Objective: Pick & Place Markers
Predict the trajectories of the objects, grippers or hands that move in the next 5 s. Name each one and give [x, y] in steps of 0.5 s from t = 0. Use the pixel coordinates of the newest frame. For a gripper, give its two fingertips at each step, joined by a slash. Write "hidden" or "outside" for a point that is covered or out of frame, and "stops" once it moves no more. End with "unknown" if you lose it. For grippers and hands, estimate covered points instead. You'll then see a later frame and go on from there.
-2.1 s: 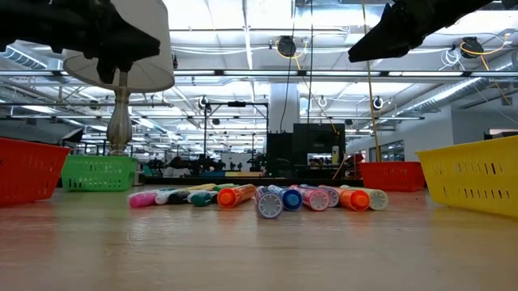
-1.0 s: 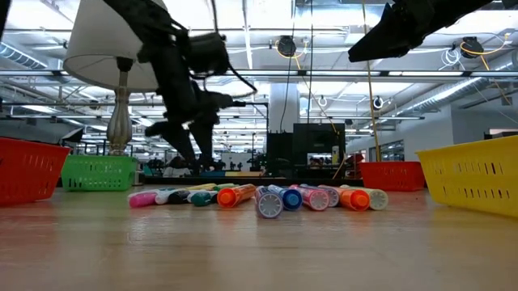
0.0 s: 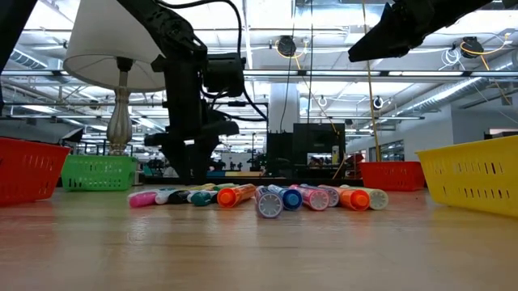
thin yellow marker: [197, 188] [197, 188] [197, 188] [194, 188] [190, 168] [212, 103] [278, 18] [285, 19] [292, 20] [298, 19] [300, 12]
robot's left gripper: [186, 184]/[199, 184] [190, 187]/[204, 187] [180, 201]/[194, 203] [181, 202]/[182, 202] [173, 174]/[174, 174] [212, 102]/[212, 102] [281, 14]/[281, 13] [288, 7]/[288, 5] [296, 3]/[295, 1] [305, 5]/[305, 3] outside
robot's right gripper: [350, 54]/[351, 60] [349, 54]/[351, 60] [350, 54]/[351, 60] [350, 54]/[351, 60] [350, 54]/[351, 60] [350, 55]/[351, 61] [339, 49]/[341, 55] outside/[317, 12] outside/[301, 7] outside/[300, 1] outside

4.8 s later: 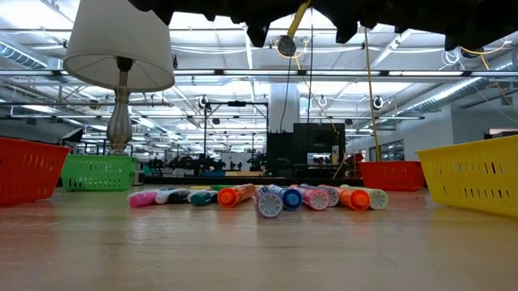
thin yellow marker: [299, 15] [300, 8] [307, 19] [323, 36] [368, 81] [384, 131] [399, 137] [415, 144] [410, 145] hidden hidden
red plastic basket: [393, 176] [393, 176] [393, 176] [393, 176] [393, 176] [395, 176] [403, 176] [410, 176] stops
robot's left gripper: outside outside [308, 12]/outside outside outside [202, 8]/outside [202, 8]/outside [204, 4]/outside [204, 4]/outside [199, 14]/outside [212, 66]/[217, 50]
robot's right gripper: outside outside outside [320, 33]/[320, 34] [366, 86]/[367, 86] [380, 135]/[381, 135] [392, 155]/[393, 155] [419, 154]/[420, 154] [406, 149]/[411, 149] [380, 136]/[388, 136] [335, 37]/[332, 49]

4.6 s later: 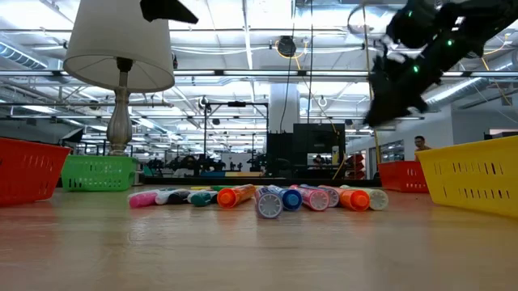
thin yellow marker: [212, 188] [212, 188] [212, 188] [212, 188] [212, 188] [212, 188] [221, 138] [232, 76] [244, 14] hidden hidden
thick pale yellow marker: [366, 197] [366, 197] [366, 197] [366, 197] [366, 197] [366, 197] [366, 197] [366, 197] [366, 197] [405, 199] [436, 200]
robot's left gripper: [198, 22]/outside [218, 90]/[224, 82] [216, 163]/[223, 168] [216, 180]/[221, 185] [215, 191]/[218, 196] [219, 192]/[220, 194] [217, 191]/[218, 191] [224, 111]/[224, 111] [242, 16]/[242, 15] [253, 3]/[253, 3] [247, 60]/[247, 59]
robot's right gripper: [361, 121]/[368, 123] [338, 31]/[333, 44] [356, 9]/[344, 23] [358, 10]/[345, 24] [358, 9]/[345, 23] [358, 9]/[345, 23] [358, 9]/[345, 23] [359, 15]/[347, 28] [343, 30]/[337, 41] [320, 31]/[314, 43] [324, 41]/[317, 54]

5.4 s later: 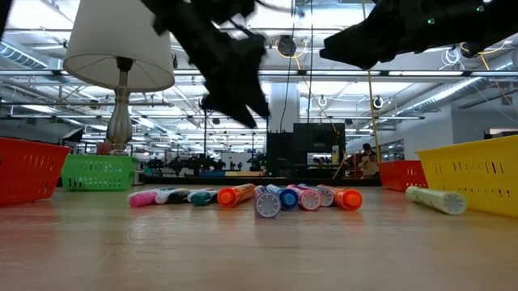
thin green marker: hidden hidden hidden hidden [236, 160] [256, 29] [260, 2] [259, 2] [258, 4] [260, 11] [300, 37]
robot's left gripper: [255, 129]/[267, 119] [259, 183]/[281, 181] [248, 205]/[264, 207] [239, 210]/[244, 210] [237, 170]/[238, 170] [274, 11]/[275, 10] outside outside outside outside outside
robot's right gripper: [324, 44]/[321, 54] [331, 46]/[327, 56] [331, 44]/[327, 55] [331, 44]/[327, 55] [332, 49]/[328, 59] [314, 56]/[316, 63] [285, 0]/[285, 15] outside outside outside [273, 59]/[273, 59]

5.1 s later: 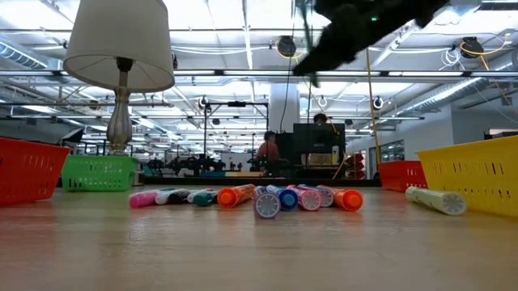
thin green marker: [308, 42] [351, 81] [393, 120] hidden hidden hidden hidden hidden hidden hidden hidden
robot's left gripper: outside [229, 26]/[229, 15] outside outside outside stops
robot's right gripper: [295, 71]/[295, 71] [366, 85]/[367, 85] [398, 146]/[398, 146] [418, 164]/[420, 164] [416, 166]/[424, 164] [393, 125]/[398, 135] [459, 144]/[460, 150] outside outside outside [494, 207]/[494, 207]

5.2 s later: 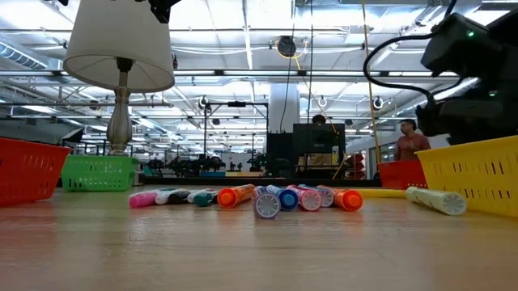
thin yellow marker: [379, 193] [376, 193] [359, 193] [360, 193] [360, 193] [360, 193] [360, 193] [360, 193] [360, 193] [365, 193] [372, 193]
robot's left gripper: outside outside outside outside [262, 65]/[269, 55] [346, 112]/[358, 109] [363, 151]/[370, 149] [348, 79]/[348, 79] outside outside outside
robot's right gripper: [455, 199]/[455, 199] [419, 197]/[419, 197] [388, 196]/[388, 196] [337, 146]/[337, 146] [336, 19]/[336, 20] outside outside [369, 36]/[369, 35] [378, 146]/[364, 141] [384, 191]/[365, 186] [377, 198]/[361, 195]

